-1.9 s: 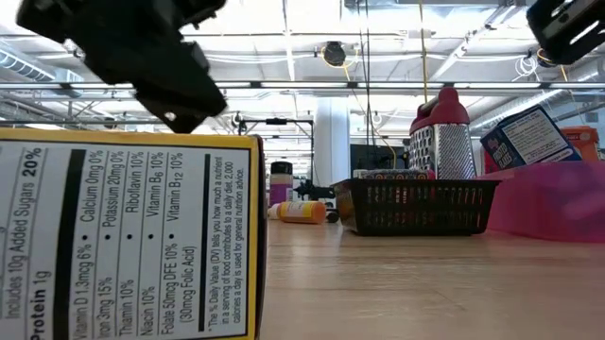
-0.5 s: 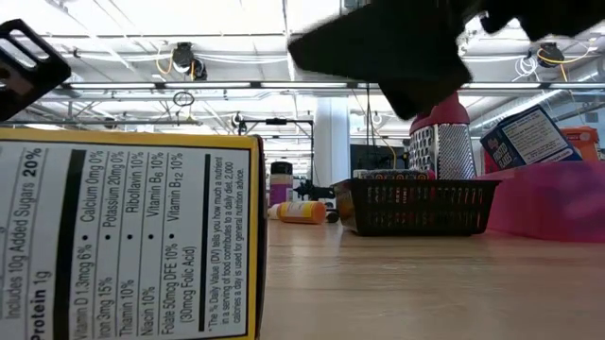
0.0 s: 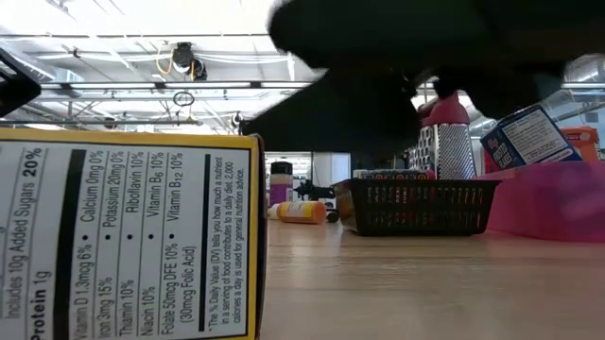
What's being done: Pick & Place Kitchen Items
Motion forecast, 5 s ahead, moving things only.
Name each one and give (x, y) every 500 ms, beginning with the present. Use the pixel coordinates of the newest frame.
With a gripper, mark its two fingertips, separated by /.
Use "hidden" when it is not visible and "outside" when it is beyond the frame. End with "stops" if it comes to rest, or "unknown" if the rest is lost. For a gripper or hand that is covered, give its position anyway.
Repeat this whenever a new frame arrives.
yellow Corn Pops cereal box: (123, 240) (127, 240) (130, 241) (130, 241) (132, 242) (134, 250) (138, 250) (142, 250) (176, 129) hidden hidden
robot's right gripper: (229, 24)/(228, 124) (218, 96)/(225, 151) outside/(193, 70) (186, 56)/(221, 139) (185, 73)/(225, 159) (171, 134)/(216, 203) (199, 193)/(228, 231) (203, 178)/(215, 198) (206, 86)/(212, 110) outside outside

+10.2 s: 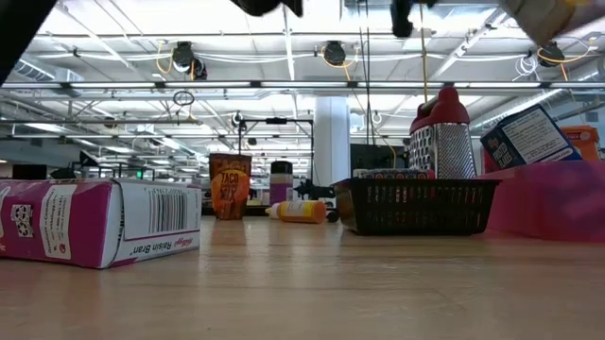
yellow Corn Pops cereal box: (552, 6) (565, 54) (584, 71) (591, 78) (590, 112) (588, 123) (594, 138) (592, 154) (592, 157) stops
robot's left gripper: outside (542, 17)/(552, 6) (578, 28)/(591, 18) (590, 39)/(603, 30) (602, 72)/outside (602, 91)/outside (594, 93)/outside (591, 79)/outside (532, 79)/(559, 66) (500, 112)/(518, 105) (450, 109)/(459, 105)

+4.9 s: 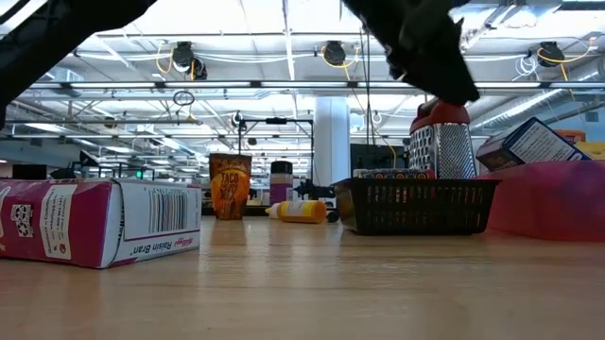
yellow squeeze bottle: (299, 212) (299, 212) (299, 212) (299, 212) (300, 211) (301, 210) (302, 209) (270, 163) (213, 122) (78, 132) hidden
robot's left gripper: (462, 99)/(474, 93) (413, 133)/(420, 131) (323, 122)/(328, 119) (280, 161)/(281, 165) (280, 192)/(277, 198) (282, 216)/(277, 224) (275, 221)/(273, 225) (263, 181)/(261, 184) (191, 130)/(186, 128) outside outside

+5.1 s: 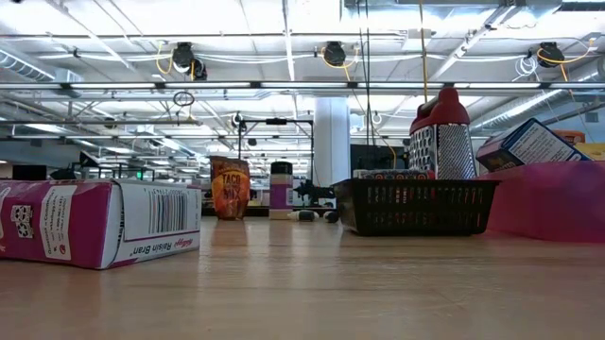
purple Raisin Bran cereal box: (93, 222) (93, 222) (93, 222) (93, 222) (97, 221) (101, 221) (105, 220) stops
robot's left gripper: outside outside outside outside outside outside outside outside outside (168, 190)/(173, 186) (296, 170)/(306, 165)

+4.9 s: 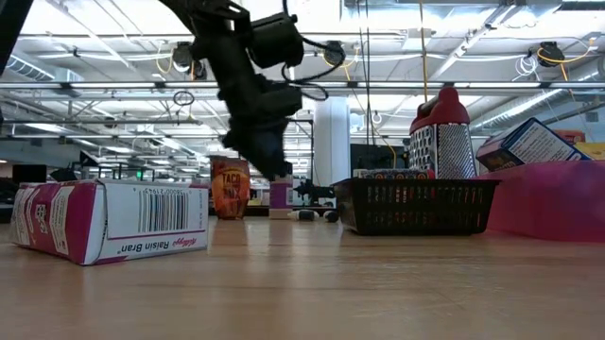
white marker with black cap: hidden hidden hidden hidden hidden hidden hidden hidden hidden (319, 165) (279, 151)
robot's left gripper: (273, 181)/(283, 176) (336, 149)/(346, 144) (354, 177)/(364, 174) (357, 188)/(367, 187) (361, 187)/(371, 185) (362, 187)/(373, 184) (366, 196)/(376, 195) (371, 198)/(372, 198) (366, 190)/(366, 190) (340, 166)/(341, 166) (256, 116)/(256, 116)

